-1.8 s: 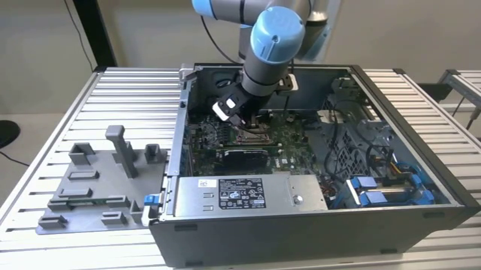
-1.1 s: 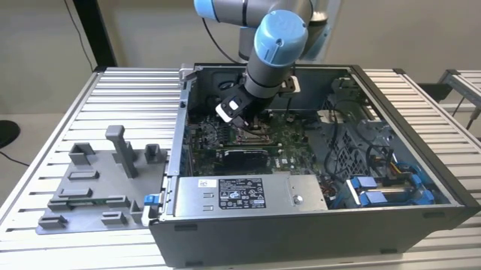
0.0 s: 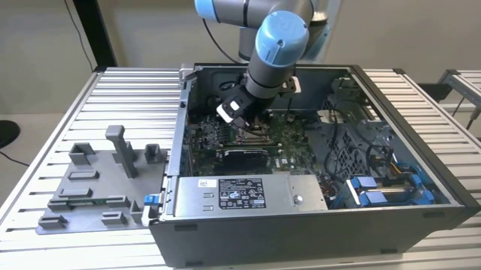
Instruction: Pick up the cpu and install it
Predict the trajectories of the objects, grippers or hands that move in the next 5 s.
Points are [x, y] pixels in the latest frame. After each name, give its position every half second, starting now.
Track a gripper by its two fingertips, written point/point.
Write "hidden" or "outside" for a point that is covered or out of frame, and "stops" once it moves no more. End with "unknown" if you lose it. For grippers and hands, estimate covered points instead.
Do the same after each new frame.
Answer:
gripper: [244, 122]/[244, 122] [245, 122]/[245, 122] [247, 122]/[247, 122] [248, 122]/[248, 122] [250, 122]/[250, 122] [252, 122]/[252, 122] stops

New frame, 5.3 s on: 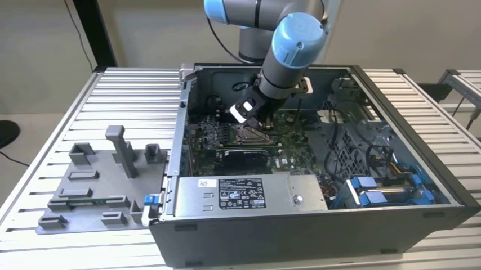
gripper: [254, 122]/[254, 122] [254, 122]/[254, 122] [255, 122]/[255, 122] [255, 122]/[255, 122] [255, 122]/[255, 122] [256, 122]/[256, 122] [256, 121]/[256, 121] [254, 115]/[254, 115] [246, 112]/[246, 112] [238, 112]/[238, 112] [232, 114]/[232, 114]

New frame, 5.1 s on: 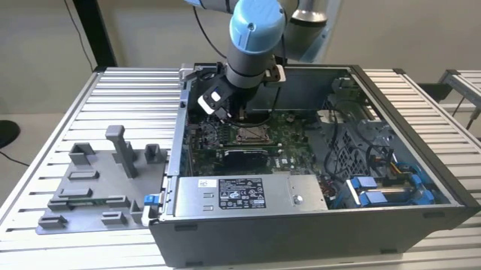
gripper: [232, 114]/[232, 114] [231, 118]/[231, 118] [232, 119]/[232, 119] [235, 120]/[235, 120] [237, 120]/[237, 120] [237, 121]/[237, 121] [239, 121]/[239, 121] [241, 121]/[241, 121] stops

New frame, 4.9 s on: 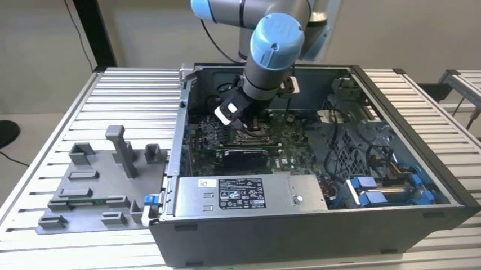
gripper: [244, 122]/[244, 122] [245, 122]/[245, 122] [247, 122]/[247, 122] [248, 123]/[248, 123] [250, 123]/[250, 123] [252, 123]/[252, 123] stops

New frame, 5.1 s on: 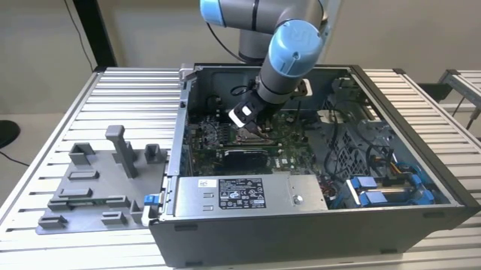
gripper: [255, 122]/[255, 122] [255, 122]/[255, 122] [254, 119]/[254, 119] [247, 115]/[247, 115] [241, 115]/[241, 115] [235, 115]/[235, 115] [231, 117]/[231, 117] [232, 119]/[232, 119] [234, 119]/[234, 119] stops

